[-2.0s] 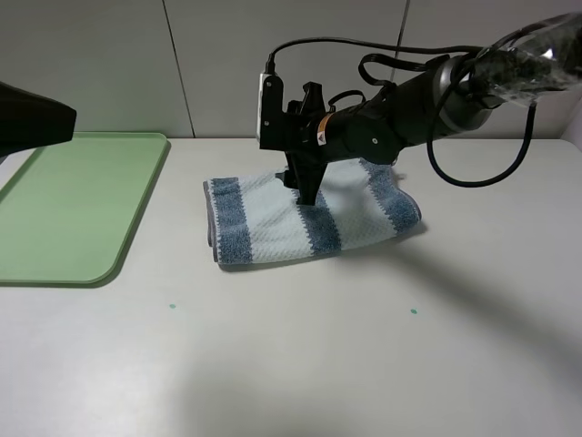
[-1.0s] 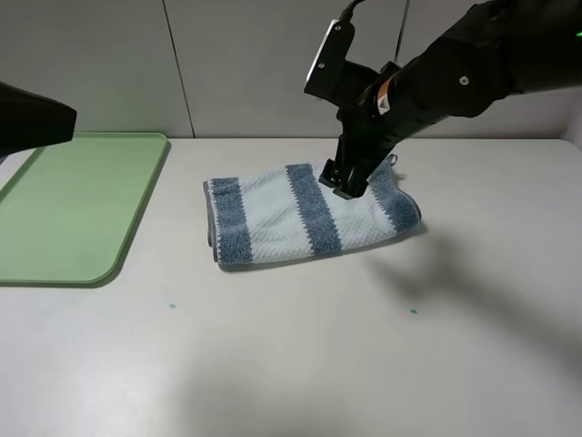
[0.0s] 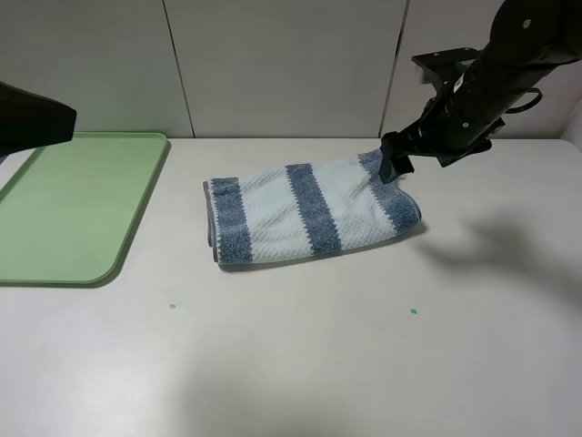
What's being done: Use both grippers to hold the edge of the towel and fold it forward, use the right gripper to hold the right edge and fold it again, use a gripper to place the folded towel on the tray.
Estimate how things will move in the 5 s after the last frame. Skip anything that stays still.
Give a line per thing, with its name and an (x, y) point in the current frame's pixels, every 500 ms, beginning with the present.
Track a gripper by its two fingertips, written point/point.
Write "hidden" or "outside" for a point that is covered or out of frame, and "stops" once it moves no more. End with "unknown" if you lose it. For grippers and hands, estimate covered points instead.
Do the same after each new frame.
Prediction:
blue and white striped towel: (311, 209) (311, 209) (311, 209) (311, 209) (311, 209) (315, 210) (322, 211) (344, 211) (380, 207) (385, 203) (372, 204)
right gripper: (387, 182)/(444, 166) (379, 187)/(432, 173) (372, 192)/(421, 181) (370, 195)/(418, 189) (369, 199)/(417, 197) (377, 199)/(405, 199) (390, 197)/(395, 196) (413, 186)/(418, 185) (447, 171)/(452, 170) (439, 161)/(444, 159) (403, 164)/(408, 162)

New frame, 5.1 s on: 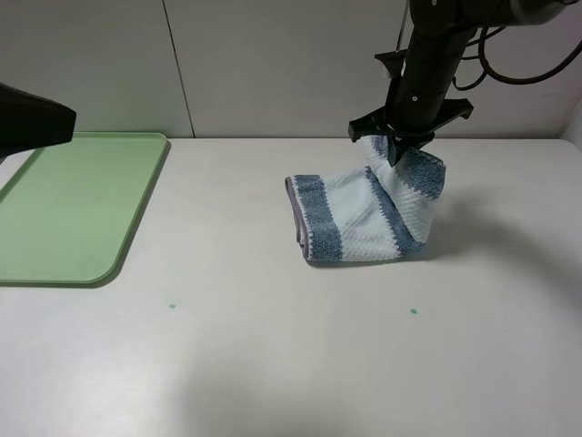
blue and white striped towel: (367, 205) (344, 206) (330, 209) (318, 211) stops
right gripper: (392, 166)/(397, 164) (354, 164)/(359, 162) (333, 168)/(338, 166) (316, 172)/(322, 170) (300, 177)/(327, 172) (275, 187)/(316, 178) (248, 200)/(300, 184) (261, 204)/(323, 170) (324, 199)/(388, 158) (444, 225)/(519, 196) outside

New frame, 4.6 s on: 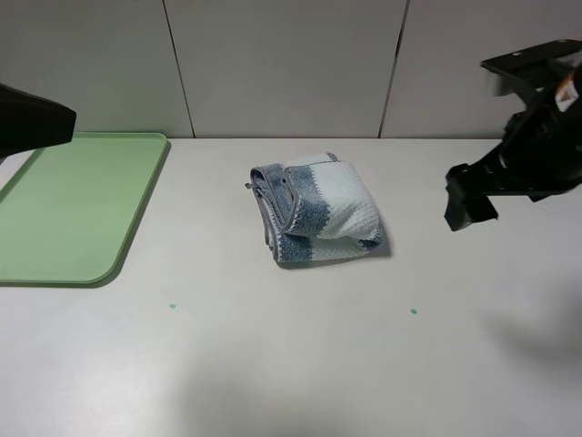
left gripper: outside outside outside outside outside outside outside outside outside (288, 191)/(239, 198) (304, 191)/(256, 202)

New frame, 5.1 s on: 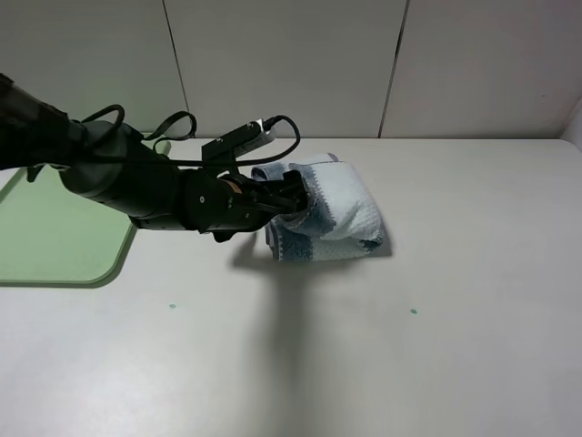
blue and white striped towel: (318, 209) (320, 209) (318, 209) (317, 211) (316, 213) (287, 208) (248, 200) (208, 192) (163, 188) (118, 184) (97, 190)
left gripper: (306, 191)/(259, 202) (316, 196)/(270, 206) (303, 198)/(282, 203) (295, 201)/(288, 203) (292, 205)/(285, 207) (263, 195)/(255, 196) (225, 181)/(218, 183) (187, 170)/(180, 172) (138, 168)/(131, 171) (89, 168)/(82, 170) (64, 181)/(57, 184)

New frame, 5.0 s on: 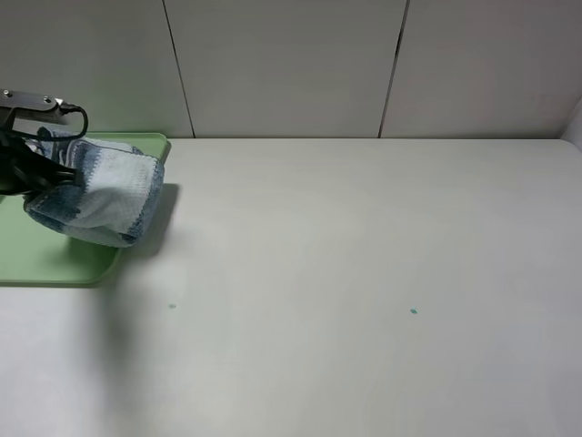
blue and white striped towel: (96, 190) (78, 196) (65, 202) (64, 206) (65, 210) stops
left gripper: (62, 182)/(55, 185) (46, 186)/(39, 188) (33, 193)/(26, 196) (42, 192)/(14, 198) (53, 191)/(4, 200) (44, 181)/(0, 192) outside outside outside outside outside

